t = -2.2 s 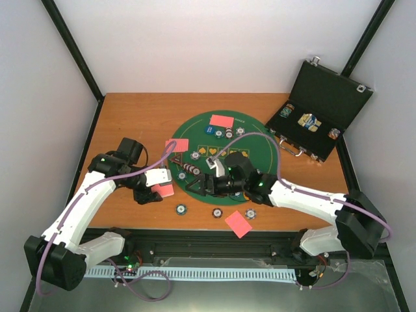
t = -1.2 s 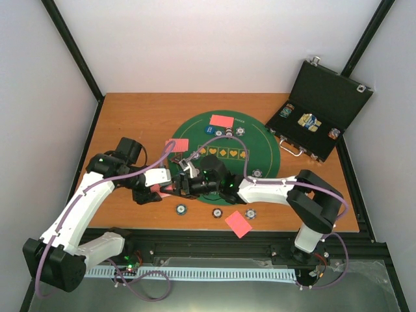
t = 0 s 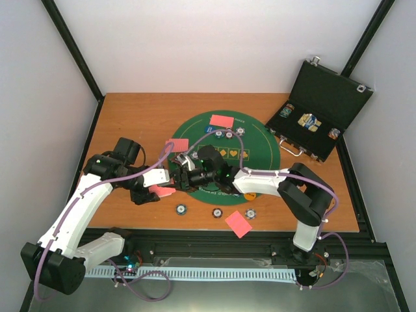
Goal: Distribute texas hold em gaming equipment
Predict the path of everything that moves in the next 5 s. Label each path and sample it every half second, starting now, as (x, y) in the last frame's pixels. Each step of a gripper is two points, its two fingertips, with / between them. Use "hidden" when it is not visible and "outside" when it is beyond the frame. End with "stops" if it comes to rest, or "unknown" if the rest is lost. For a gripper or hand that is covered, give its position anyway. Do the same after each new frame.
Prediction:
red-backed card with red pips: (164, 187) (173, 189) (182, 191) stops
red-backed playing card: (159, 190) (159, 190) (159, 190) (160, 190) (160, 190) (160, 190) (162, 189) (172, 187) (191, 185) (219, 190) (241, 206)
robot's right gripper: (162, 185)/(170, 187) (169, 183)/(175, 184) (179, 180)/(180, 180) (186, 183)/(191, 185) (170, 187)/(180, 189) (154, 191)/(164, 193) (160, 188)/(167, 190) (167, 185)/(169, 186) (177, 183)/(177, 183) (227, 194)/(227, 194) (242, 205)/(244, 206)

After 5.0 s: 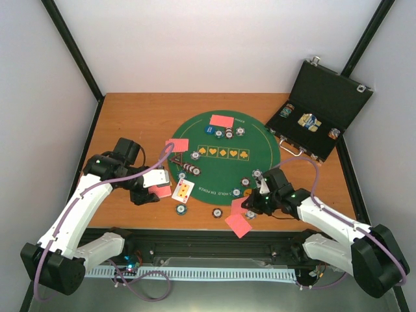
robot's right gripper: (242, 205)/(243, 205) (244, 197)/(257, 203) (202, 183)/(215, 188) (166, 184)/(178, 188) (153, 193)/(164, 196) (163, 186)/(169, 189) (165, 187)/(173, 189) (156, 190)/(164, 192) (167, 186)/(172, 188) (173, 185)/(173, 186) (170, 186)/(181, 188)

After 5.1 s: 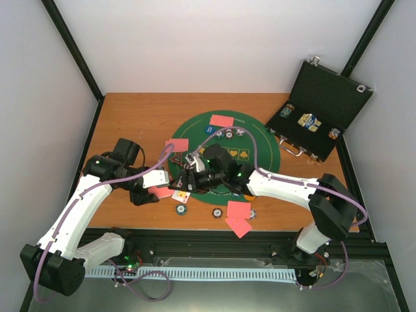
red-backed card with red pips: (162, 190) (162, 190) (164, 189) (171, 186) (187, 177) (204, 166) hidden hidden hidden (216, 149) (216, 149)
robot's right gripper: (168, 187)/(180, 189) (157, 191)/(169, 193) (159, 189)/(168, 192) (167, 188)/(170, 188) (180, 187)/(181, 187) (209, 151)/(210, 151) (219, 138)/(219, 137) (215, 150)/(218, 146) (207, 161)/(218, 151) (193, 165)/(212, 163) (165, 187)/(179, 187)

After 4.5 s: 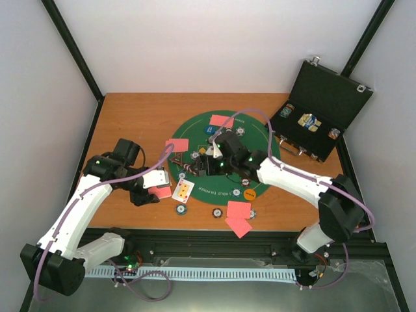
red-backed card with many red pips: (160, 190) (160, 190) (160, 190) (160, 190) (168, 186) (182, 177) hidden hidden hidden (222, 150) (222, 150)
robot's right gripper: (190, 168)/(209, 167) (163, 188)/(178, 188) (153, 191)/(167, 193) (154, 190)/(164, 192) (163, 187)/(169, 188) (177, 181)/(178, 181) (208, 141)/(209, 141) (227, 140)/(227, 139) (218, 148)/(221, 146) (205, 154)/(214, 147) (178, 168)/(192, 166)

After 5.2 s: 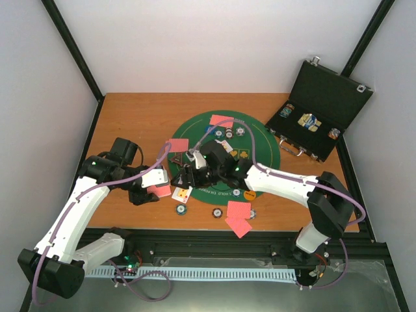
red-backed card with black pips: (159, 190) (159, 190) (159, 190) (161, 189) (171, 185) (191, 168) hidden hidden hidden hidden (228, 151)
robot's right gripper: (171, 183)/(184, 182) (163, 184)/(173, 185) (153, 190)/(163, 192) (155, 189)/(162, 191) (165, 185)/(168, 186) (185, 175)/(185, 175) (225, 146)/(226, 146) (228, 146)/(230, 145) (217, 160)/(225, 154) (196, 158)/(213, 156) (169, 187)/(183, 187)

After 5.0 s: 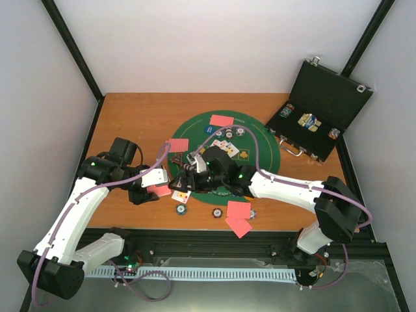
red-backed playing card: (159, 189) (159, 189) (160, 188) (167, 185) (181, 180) (219, 159) (232, 152) (233, 155) (233, 157) hidden hidden
robot's right gripper: (169, 186)/(183, 187) (162, 187)/(174, 189) (151, 187)/(162, 189) (163, 185)/(170, 187) (172, 185)/(173, 185) (218, 160)/(219, 160) (233, 150)/(234, 150) (237, 154)/(244, 156) (237, 142)/(253, 146) (195, 175)/(212, 176) (185, 185)/(201, 186)

